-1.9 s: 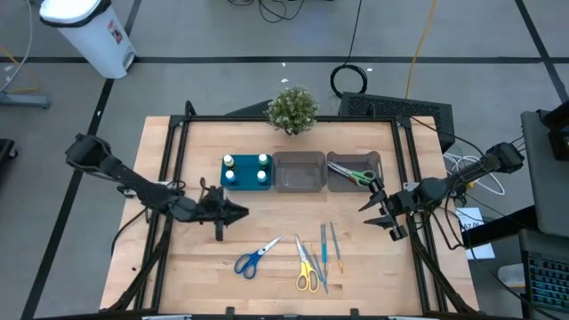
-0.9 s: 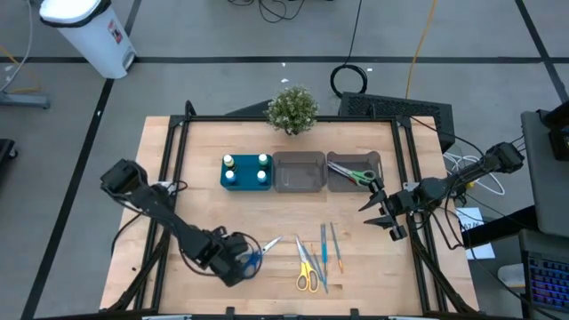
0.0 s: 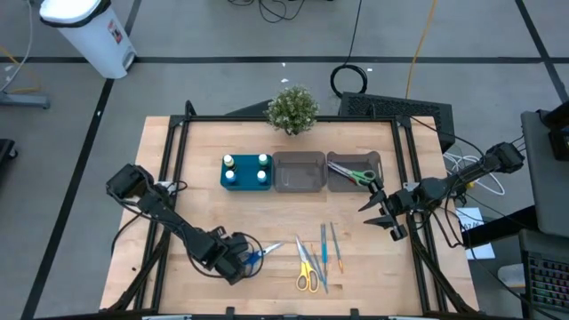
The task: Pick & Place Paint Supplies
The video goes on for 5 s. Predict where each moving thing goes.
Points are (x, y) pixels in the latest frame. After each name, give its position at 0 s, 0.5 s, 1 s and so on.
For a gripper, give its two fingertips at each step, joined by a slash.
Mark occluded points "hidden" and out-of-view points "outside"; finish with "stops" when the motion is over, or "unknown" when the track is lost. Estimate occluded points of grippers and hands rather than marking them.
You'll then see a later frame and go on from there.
blue-handled scissors: (253, 258) (256, 260) (259, 256) (249, 241) (236, 221) (231, 212) (231, 212) (232, 210) (233, 208) (256, 215) (282, 218)
robot's left gripper: (235, 251)/(240, 261) (240, 252)/(241, 253) (245, 246)/(245, 247) (251, 237)/(251, 238) (234, 204)/(234, 206) (235, 202)/(235, 203) (236, 202)/(236, 204) (236, 199)/(236, 200) (236, 197)/(236, 198) (256, 204)/(256, 205) (279, 204)/(279, 205)

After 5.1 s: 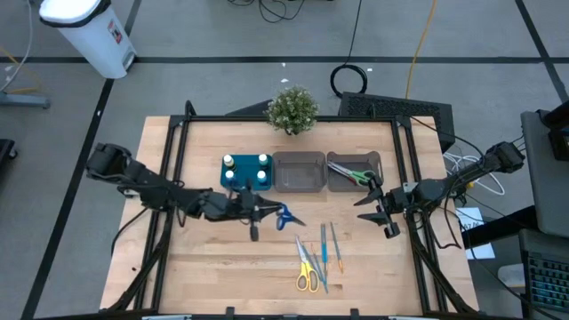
blue-handled scissors: (287, 218) (292, 205) (289, 200) (287, 200) (286, 201) (282, 206) (277, 219) (290, 220) (293, 197) (295, 193) (296, 188)
robot's left gripper: (282, 205)/(282, 206) (278, 194)/(279, 195) (273, 189)/(274, 190) (273, 189)/(274, 190) (271, 189)/(271, 190) (269, 192)/(270, 193) (267, 206)/(268, 208) (279, 205)/(279, 206) (278, 187)/(278, 188) (281, 185)/(282, 186) (278, 182)/(279, 183)
robot's right gripper: (358, 216)/(354, 206) (353, 205)/(351, 197) (344, 210)/(342, 197) (323, 215)/(323, 200) (308, 209)/(309, 195) (307, 204)/(309, 194) (309, 220)/(307, 210) (305, 222)/(304, 211) (301, 216)/(302, 201) (283, 197)/(287, 183) (288, 188)/(289, 185)

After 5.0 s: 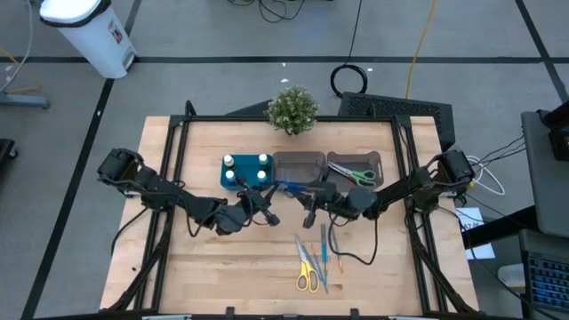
blue-handled scissors: (296, 188) (310, 205) (325, 222) (319, 234) (314, 235) (314, 235) (313, 233) (310, 225) (304, 212) (309, 206) (309, 205)
robot's left gripper: (278, 182)/(279, 183) (284, 193)/(287, 197) (299, 211)/(300, 217) (304, 212)/(304, 232) (304, 217)/(303, 234) (309, 216)/(309, 229) (309, 221)/(309, 223) (302, 215)/(302, 216) (294, 210)/(294, 210) (290, 197)/(290, 197) (277, 196)/(277, 196)
robot's right gripper: (288, 188)/(289, 185) (293, 193)/(293, 192) (320, 223)/(320, 221) (316, 235)/(316, 233) (310, 235)/(310, 233) (311, 235)/(311, 233) (311, 235)/(311, 233) (320, 233)/(320, 228) (328, 224)/(329, 217) (344, 210)/(345, 204) (337, 214)/(337, 207)

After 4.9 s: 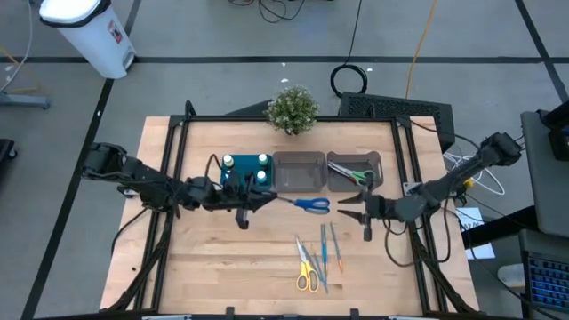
blue-handled scissors: (309, 204) (309, 205) (307, 207) (307, 205) (307, 204) (306, 204) (307, 205) (321, 194) (338, 178) (355, 169) (360, 171)
robot's left gripper: (277, 195)/(277, 196) (277, 195)/(277, 195) (276, 200)/(276, 200) (276, 196)/(276, 196) (276, 196)/(276, 196) (277, 196)/(277, 197) (276, 199)/(275, 202) (269, 207)/(268, 213) stops
robot's right gripper: (338, 210)/(338, 203) (328, 218)/(330, 205) (319, 211)/(321, 196) (318, 214)/(317, 202) (310, 212)/(310, 203) (309, 207)/(309, 206) (312, 208)/(312, 206) (326, 196)/(326, 195) (348, 179)/(348, 178) (363, 169)/(363, 168) (371, 175)/(372, 174)

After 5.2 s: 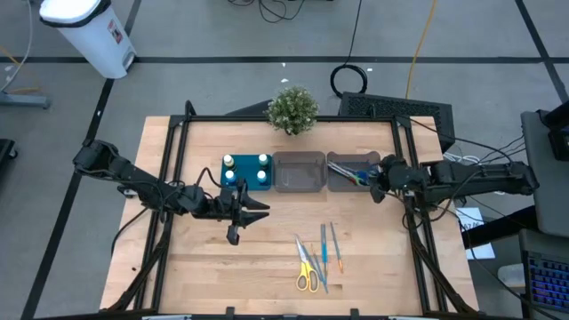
robot's right gripper: (369, 177)/(369, 176) (359, 175)/(360, 175) (357, 177)/(359, 176) (354, 176)/(357, 174) (351, 176)/(355, 171) (352, 181)/(354, 175) (361, 180)/(361, 180) (368, 173)/(369, 173) (360, 165)/(360, 165) (336, 181)/(336, 181) (326, 214)/(326, 214)

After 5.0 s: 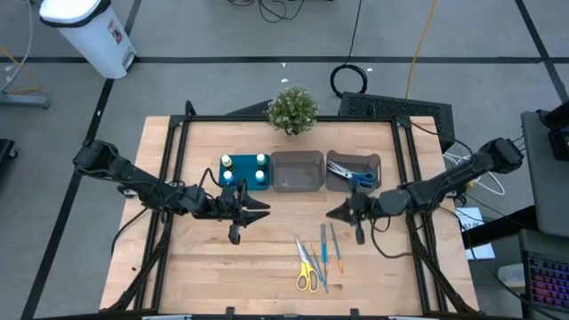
yellow-handled scissors: (306, 269) (306, 269) (306, 269) (306, 269) (305, 269) (302, 267) (289, 261) (274, 253) (276, 252) stops
robot's left gripper: (271, 207)/(270, 213) (271, 207)/(270, 213) (285, 236)/(283, 245) (312, 261)/(307, 278) (311, 263)/(305, 277) (302, 260)/(297, 274) (286, 255)/(282, 269) (268, 240)/(267, 255) (270, 240)/(270, 255) (299, 249)/(299, 264) (299, 261)/(298, 262)
robot's right gripper: (326, 214)/(326, 214) (321, 247)/(319, 243) (329, 253)/(322, 239) (345, 251)/(338, 237) stops

